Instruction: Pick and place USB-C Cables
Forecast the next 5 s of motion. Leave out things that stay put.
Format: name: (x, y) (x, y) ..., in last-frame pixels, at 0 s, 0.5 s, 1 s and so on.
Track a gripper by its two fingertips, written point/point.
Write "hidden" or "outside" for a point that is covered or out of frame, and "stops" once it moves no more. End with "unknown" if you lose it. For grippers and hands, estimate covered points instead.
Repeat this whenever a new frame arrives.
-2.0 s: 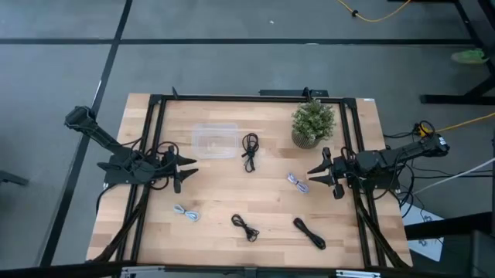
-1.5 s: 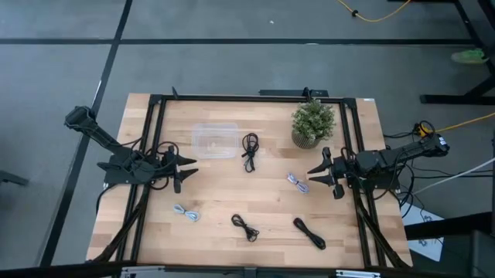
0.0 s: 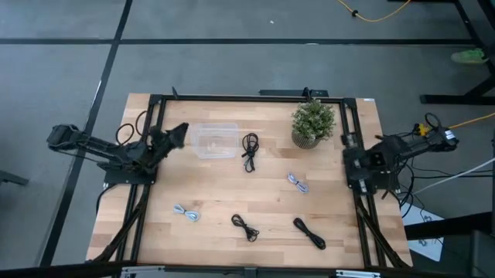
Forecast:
lavender-white coiled cable: (297, 182) (297, 182) (297, 182) hidden hidden hidden (261, 188) stops
robot's left gripper: (184, 122)/(187, 122) (189, 126)/(192, 126) (196, 124)/(197, 129) (218, 131)/(221, 140) (224, 137)/(227, 146) (224, 142)/(226, 152) (237, 160)/(239, 169) (258, 175)/(259, 184) (263, 180)/(263, 189) (258, 186)/(258, 194) (253, 185)/(253, 194)
robot's right gripper: (341, 172)/(338, 164) (301, 171)/(303, 166) (296, 179)/(299, 175) (295, 185)/(298, 181) (293, 183)/(296, 180) (263, 188)/(265, 184) (276, 195)/(279, 191) (295, 193)/(298, 190) (296, 194)/(299, 190) stops

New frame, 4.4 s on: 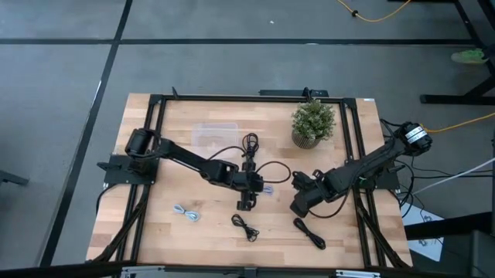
lavender-white coiled cable: (261, 188) (261, 188) (258, 186) (256, 185) (255, 183) hidden hidden (219, 139) (219, 139) hidden hidden
robot's left gripper: (259, 186)/(259, 194) (256, 185)/(255, 193) (252, 186)/(251, 194) (250, 191)/(250, 193) (248, 186)/(248, 187) (223, 154)/(223, 154) (203, 129)/(203, 130) (213, 140)/(213, 140) (213, 137)/(213, 140) (227, 130)/(228, 134) (263, 145)/(264, 149)

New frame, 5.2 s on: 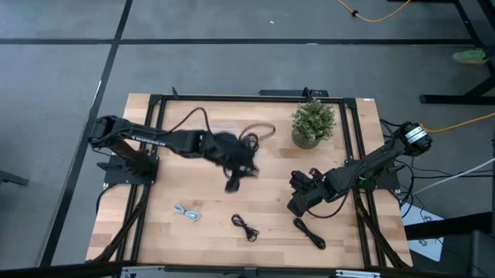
light blue coiled cable: (186, 212) (186, 212) hidden (189, 210) (191, 208) hidden hidden hidden hidden (217, 144) (217, 144)
robot's left gripper: (259, 174)/(258, 178) (211, 204)/(210, 208) (196, 208)/(195, 212) (184, 211)/(183, 215) (187, 209)/(187, 210) (226, 197)/(226, 197) (248, 142)/(248, 142) (218, 134)/(218, 134) (212, 146)/(212, 150) (246, 174)/(246, 178) (254, 222)/(253, 226)

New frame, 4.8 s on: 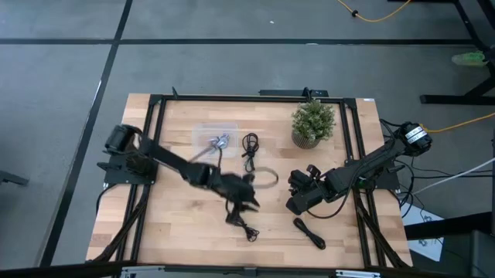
black looped cable: (244, 228) (244, 232) (242, 227) (241, 223) (240, 221) (240, 220) (241, 219) (242, 220) (243, 220) (248, 196) (242, 169)
robot's left gripper: (260, 207)/(259, 211) (248, 231)/(246, 235) (246, 225)/(244, 229) (238, 224)/(236, 228) (238, 220)/(236, 224) (244, 220)/(242, 224) (241, 212)/(239, 216) (238, 214)/(236, 217) (236, 215)/(236, 215) (249, 198)/(249, 198) (239, 143)/(239, 143)

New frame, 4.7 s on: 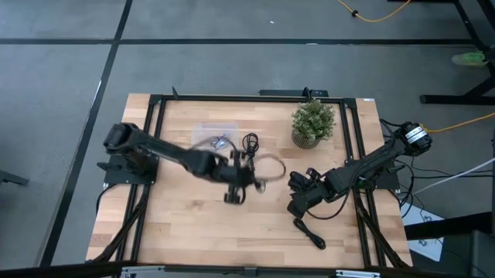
black looped cable: (251, 180) (237, 162) (223, 144) (212, 132) (213, 137) hidden (213, 137) stops
robot's left gripper: (248, 179)/(248, 179) (231, 123)/(231, 123) (211, 118)/(211, 118) (206, 132)/(206, 132) (211, 132)/(212, 134) (219, 137)/(219, 139) (259, 156)/(260, 159) (261, 182)/(261, 185) stops
robot's right gripper: (291, 196)/(293, 191) (291, 195)/(293, 191) (291, 195)/(293, 191) (291, 195)/(293, 191) (291, 195)/(293, 191) (291, 196)/(293, 191) (289, 191)/(291, 187) (296, 209)/(299, 205) (317, 235)/(321, 232) (334, 244)/(339, 242) (317, 246)/(322, 244)

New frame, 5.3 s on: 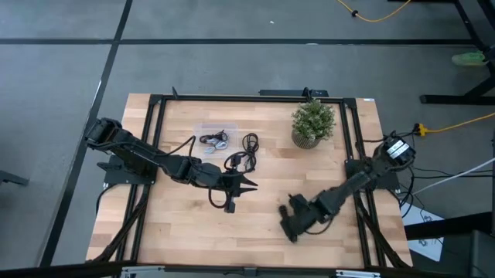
black tightly bundled cable: (288, 223) (267, 211) (262, 208) (262, 208) (263, 208) (264, 208) (256, 203) (249, 197) (233, 132) (221, 130) (214, 130)
robot's left gripper: (258, 185)/(258, 188) (258, 185)/(258, 188) (261, 196)/(261, 198) (267, 203)/(266, 205) (265, 202)/(261, 205) (265, 202)/(260, 206) (254, 200)/(252, 202) (248, 187)/(247, 189) (235, 129)/(235, 131) (217, 126)/(217, 128) (211, 132)/(211, 134)
robot's right gripper: (292, 225)/(297, 223) (268, 216)/(270, 212) (300, 236)/(303, 231) (313, 240)/(316, 237) (315, 240)/(319, 237) (315, 240)/(319, 236) (315, 240)/(319, 236) (314, 238)/(318, 234) stops

